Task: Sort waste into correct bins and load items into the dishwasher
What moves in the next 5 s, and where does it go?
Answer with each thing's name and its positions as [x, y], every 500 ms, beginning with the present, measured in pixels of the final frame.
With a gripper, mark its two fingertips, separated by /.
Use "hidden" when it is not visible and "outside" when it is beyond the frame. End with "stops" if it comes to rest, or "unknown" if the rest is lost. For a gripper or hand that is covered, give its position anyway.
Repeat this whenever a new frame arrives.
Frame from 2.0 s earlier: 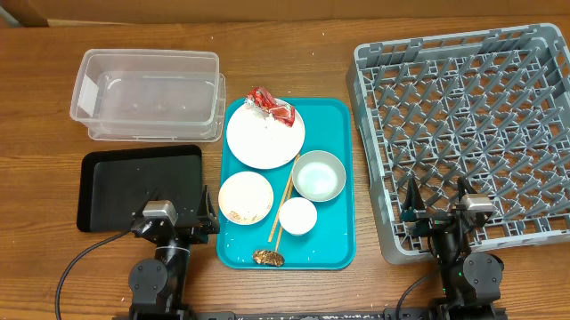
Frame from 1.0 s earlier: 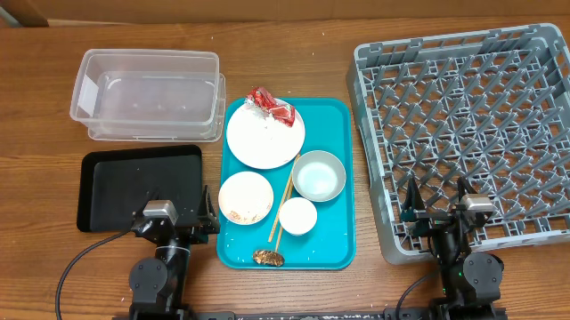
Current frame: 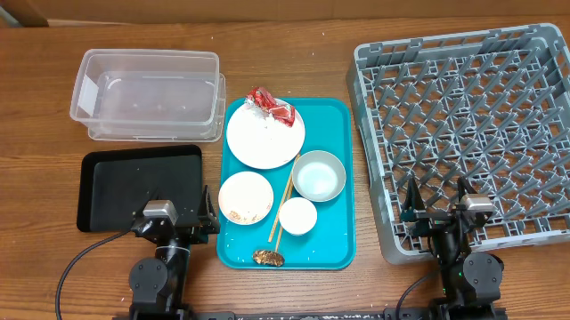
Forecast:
robot's left gripper: [162, 190]/[206, 187] [161, 190]/[206, 187] [164, 190]/[209, 188] [161, 191]/[207, 188] [159, 187]/[209, 183] [175, 170]/[221, 166] [229, 121]/[267, 125] [250, 105]/[278, 108] [248, 108]/[275, 104] [254, 106]/[273, 102] [259, 103]/[268, 101]
robot's right gripper: [412, 179]/[458, 179] [412, 179]/[458, 179] [410, 180]/[455, 179] [414, 174]/[461, 176] [412, 161]/[460, 166] [407, 161]/[454, 165] stops

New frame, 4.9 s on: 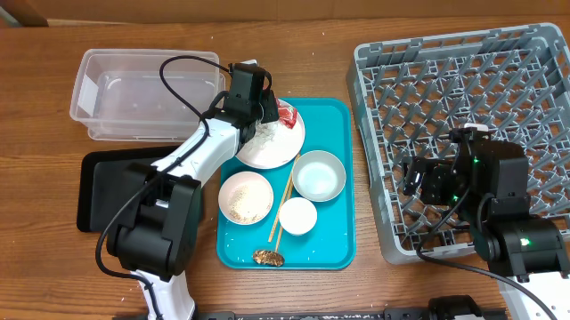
red foil wrapper: [275, 109] [275, 110] [270, 109] [190, 90] [174, 102] [164, 109] [164, 109] [164, 109] hidden [148, 112] [148, 112]
crumpled white napkin: [261, 131] [261, 132] [258, 136] [258, 140] [258, 140] [258, 140] [265, 133] [207, 79] [186, 89] [183, 101] [183, 101]
robot's left gripper: [258, 103]/[269, 101] [263, 102]/[264, 102] [258, 97]/[258, 97] [169, 77]/[174, 74] [205, 101]/[230, 96] [247, 141]/[273, 143] [261, 142]/[261, 142] [189, 78]/[189, 78] [174, 94]/[197, 89] [224, 143]/[250, 142] [264, 173]/[287, 178]

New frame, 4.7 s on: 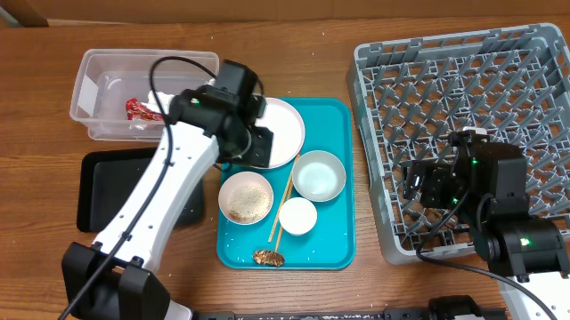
white cup: [297, 216] [303, 212] [308, 208] [316, 161] [335, 129] [349, 142] [354, 148] [355, 148] [355, 146] [355, 147] [385, 136]
robot's left gripper: [243, 155]/[269, 158] [270, 194]/[293, 201] [286, 212]/[286, 212] [299, 147]/[300, 147] [309, 128]/[309, 128] [331, 144]/[331, 144] [332, 145]/[332, 145] [332, 144]/[332, 144] [334, 140]/[334, 139] [333, 140]/[334, 139] [288, 158]/[305, 155]
robot's right gripper: [403, 167]/[450, 172] [403, 167]/[450, 172] [403, 167]/[450, 172] [409, 147]/[452, 157] [358, 165]/[373, 141] [358, 168]/[367, 140] [360, 164]/[366, 144] [359, 168]/[365, 145] [360, 167]/[365, 145] [360, 165]/[365, 149] [378, 153]/[395, 151]

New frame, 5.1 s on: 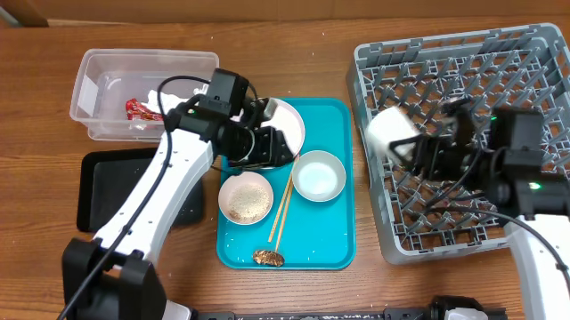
white cup: [393, 133] [474, 153] [555, 173] [541, 180] [540, 182] stops
robot's left gripper: [274, 161]/[293, 158] [229, 155]/[252, 154] [227, 155]/[250, 154] [227, 155]/[250, 154] [227, 155]/[249, 155] [227, 155]/[249, 155] [226, 157]/[250, 156] [220, 167]/[246, 166] stops
robot's right gripper: [393, 147]/[413, 148] [507, 130]/[534, 149] [551, 164]/outside [537, 171]/[557, 195] [536, 171]/[556, 195] [534, 155]/[559, 188] [529, 143]/[552, 176] [417, 110]/[448, 121] [338, 157]/[368, 158] [337, 179]/[352, 181] [344, 184]/[347, 184]

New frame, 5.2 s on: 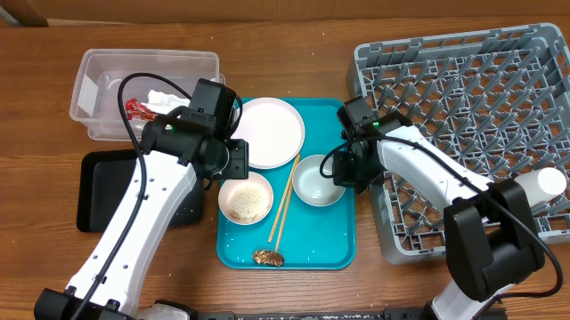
pale grey bowl: [319, 180] [322, 181] hidden hidden hidden [548, 80] hidden hidden [544, 80] stops
robot's left gripper: [217, 167]/[244, 166] [217, 167]/[244, 166] [218, 166]/[244, 165] [218, 164]/[244, 163] [222, 165]/[247, 164] [222, 166]/[248, 164] [222, 165]/[248, 164] [220, 165]/[251, 164] [241, 173]/[270, 175] [259, 193]/[286, 197] [272, 197]/[280, 198]
robot's right gripper: [345, 184]/[346, 184] [360, 133]/[360, 133] [547, 38]/[548, 38] outside outside [529, 99]/[545, 103] [521, 84]/[559, 99] [410, 123]/[440, 132] [388, 164]/[413, 170] stops

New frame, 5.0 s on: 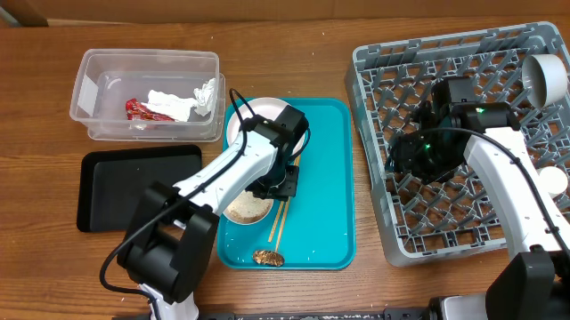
pale pink bowl: [247, 197] [248, 191] [244, 191] [225, 182] [179, 163] [170, 156] [171, 161] [170, 160] [169, 156] [167, 152] [165, 152]
leftover rice: [248, 203] [248, 197] [245, 197] [224, 189] [174, 172] [158, 182] [160, 193] stops
robot's left gripper: [272, 197]/[280, 198] [274, 198]/[275, 198] [270, 201]/[270, 201] [244, 178]/[244, 178] [190, 152]/[190, 152] [169, 144]/[169, 144] [163, 154]/[163, 154] [162, 154]/[162, 154] [161, 152]/[161, 152] [158, 147]/[158, 147] [152, 145]/[152, 145]

